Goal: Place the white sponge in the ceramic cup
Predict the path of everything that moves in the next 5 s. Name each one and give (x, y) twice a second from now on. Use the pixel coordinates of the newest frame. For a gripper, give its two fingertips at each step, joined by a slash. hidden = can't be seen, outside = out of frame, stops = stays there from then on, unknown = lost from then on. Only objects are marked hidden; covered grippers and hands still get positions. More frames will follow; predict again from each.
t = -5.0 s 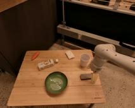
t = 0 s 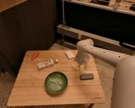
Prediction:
robot's right gripper: (79, 72)/(73, 62) (78, 72)/(72, 62) (78, 72)/(72, 62) (76, 66)/(71, 56) (74, 61)/(71, 51) (72, 60)/(72, 49) (70, 59)/(71, 48) (70, 58)/(73, 48) (71, 57)/(75, 48) (71, 57)/(74, 49) (69, 57)/(72, 48)

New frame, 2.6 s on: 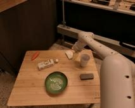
robot's right gripper: (72, 60)/(71, 49) (70, 59)/(72, 48) (70, 57)/(74, 48) (71, 57)/(75, 48) (70, 57)/(73, 49) (69, 57)/(71, 48) (68, 58)/(71, 49) (68, 59)/(70, 50) (68, 60)/(70, 51) (67, 60)/(69, 52) (67, 61)/(69, 53)

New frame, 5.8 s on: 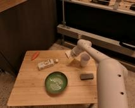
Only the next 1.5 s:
robot's right gripper: (66, 62)/(69, 53) (65, 58)/(68, 50) (66, 58)/(70, 49) (68, 58)/(71, 49)

